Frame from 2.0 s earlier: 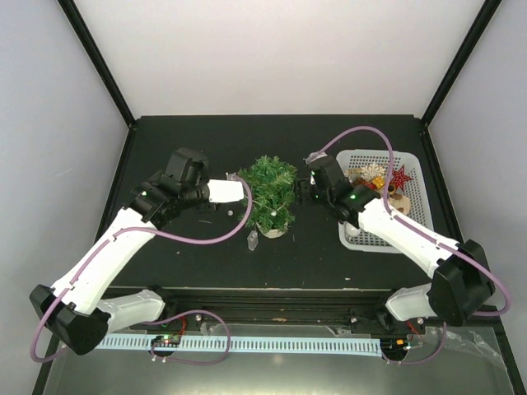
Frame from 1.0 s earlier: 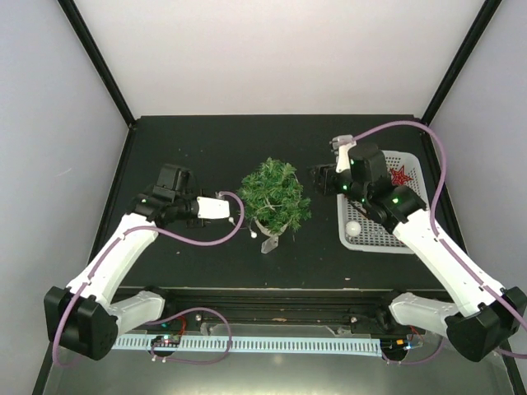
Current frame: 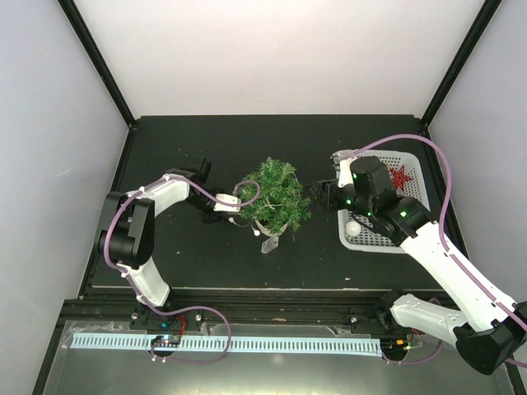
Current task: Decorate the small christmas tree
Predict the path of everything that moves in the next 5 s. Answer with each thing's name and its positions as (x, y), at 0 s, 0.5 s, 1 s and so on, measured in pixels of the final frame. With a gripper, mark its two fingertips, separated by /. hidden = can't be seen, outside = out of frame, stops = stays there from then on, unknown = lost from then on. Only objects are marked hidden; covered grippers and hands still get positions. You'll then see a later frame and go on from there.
string lights with clear battery box: (263, 227) (263, 227) (263, 227) (263, 227) (264, 226) (269, 223) (275, 218) (278, 216) stops
left gripper: (248, 209)/(245, 218) (240, 206)/(236, 218) (230, 202)/(224, 218) (217, 195)/(213, 213) (206, 191)/(208, 210) (212, 205)/(213, 224) (228, 217)/(227, 235) (248, 222)/(247, 236) (260, 223)/(261, 232) (263, 227)/(265, 234) (268, 233)/(269, 239)
right gripper: (306, 189)/(306, 184) (302, 193)/(303, 187) (298, 199)/(299, 193) (290, 213)/(291, 207) (282, 226)/(284, 219) (287, 211)/(289, 204) (298, 196)/(299, 189) (306, 190)/(307, 184) (306, 192)/(307, 186) stops

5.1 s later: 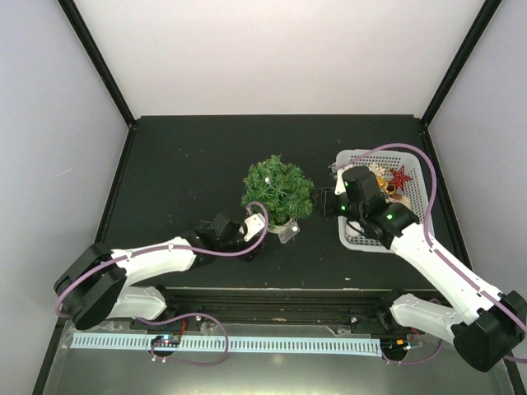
left gripper: (269, 235)/(270, 240) (275, 233)/(276, 238) (270, 231)/(271, 236) (267, 230)/(267, 235) (220, 217)/(220, 221) stops
right gripper: (307, 195)/(308, 189) (309, 203)/(310, 197) (299, 226)/(301, 220) (264, 252)/(269, 243) (215, 267)/(220, 256) (212, 254)/(219, 242) (215, 241)/(223, 229) (224, 233)/(230, 222) stops

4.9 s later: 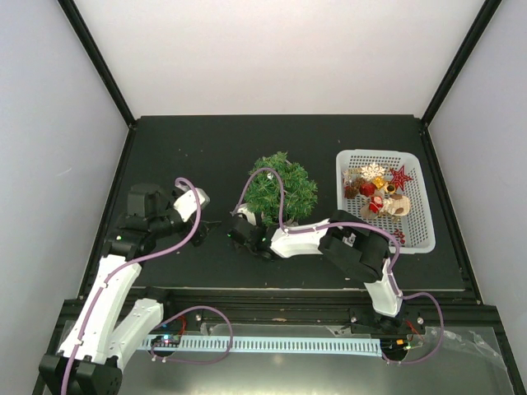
left gripper: (221, 221)/(221, 223) (220, 221)/(220, 223) (218, 219)/(218, 221) (213, 213)/(213, 216) (202, 203)/(203, 205) (196, 197)/(196, 200) (195, 197)/(196, 199) (195, 197)/(196, 199) (192, 196)/(193, 198) (186, 194)/(187, 197) (184, 194)/(185, 196)
right gripper: (225, 234)/(231, 224) (223, 236)/(227, 230) (224, 237)/(226, 234) (215, 235)/(217, 231) (199, 215)/(200, 212) (196, 205)/(197, 201) (206, 216)/(208, 213) (204, 226)/(206, 223) (202, 196)/(205, 192) (221, 165)/(223, 163) (242, 146)/(244, 143)

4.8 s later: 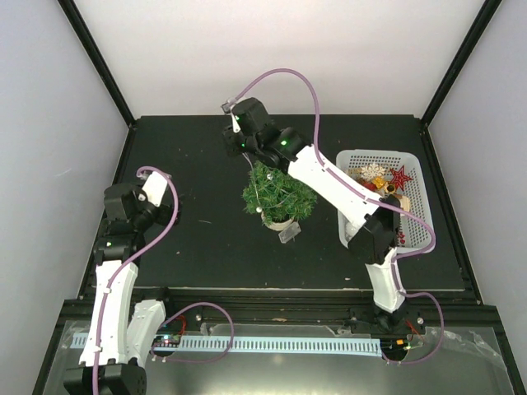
small potted christmas tree: (279, 193) (290, 192) (279, 186) stops
left gripper: (183, 193)/(184, 196) (186, 194)/(187, 197) (187, 194)/(188, 197) (188, 195)/(188, 197) (188, 195)/(189, 197) (188, 195)/(189, 198) (189, 196)/(189, 198) (189, 197)/(190, 199) (198, 205)/(199, 208) (209, 216)/(209, 218) (214, 220)/(214, 223)
right gripper: (233, 146)/(236, 143) (258, 146)/(261, 143) (255, 135)/(258, 133) (270, 137)/(273, 134) (285, 138)/(287, 136) (293, 146)/(295, 143) (296, 157)/(297, 154) (299, 168)/(300, 165) (296, 171)/(297, 164) (344, 180)/(347, 173) (367, 177)/(370, 171)

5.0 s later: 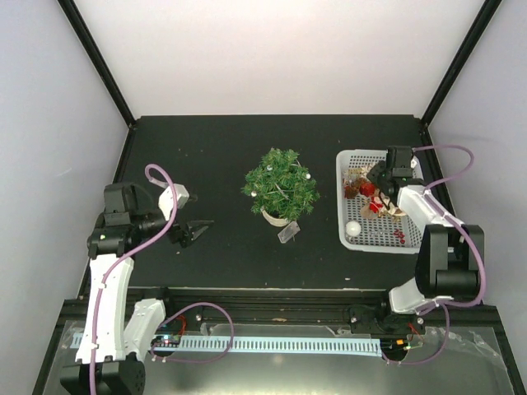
right gripper: (367, 177)/(371, 170) (343, 171)/(347, 162) (365, 166)/(371, 156) (379, 155)/(387, 145) (379, 160)/(388, 149) (382, 161)/(392, 151) (378, 162)/(387, 151) (373, 165)/(381, 154) (368, 167)/(375, 156) (376, 170)/(384, 158) (378, 178)/(385, 167)

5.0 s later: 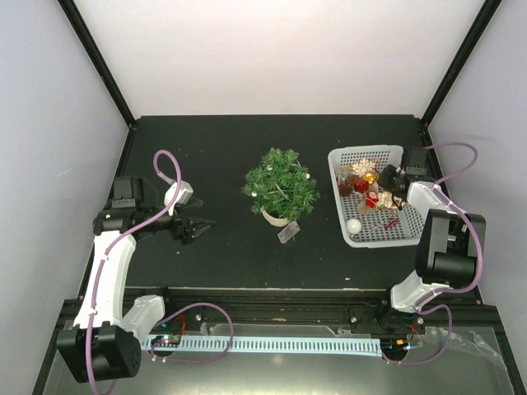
right gripper: (378, 179)/(385, 167) (377, 180)/(385, 169) (375, 179)/(383, 167) (379, 175)/(387, 163) (379, 174)/(386, 162) (377, 173)/(385, 161) (376, 173)/(385, 162) (376, 172)/(384, 161) (376, 172)/(382, 163) (378, 168)/(383, 162) (384, 159)/(388, 154)

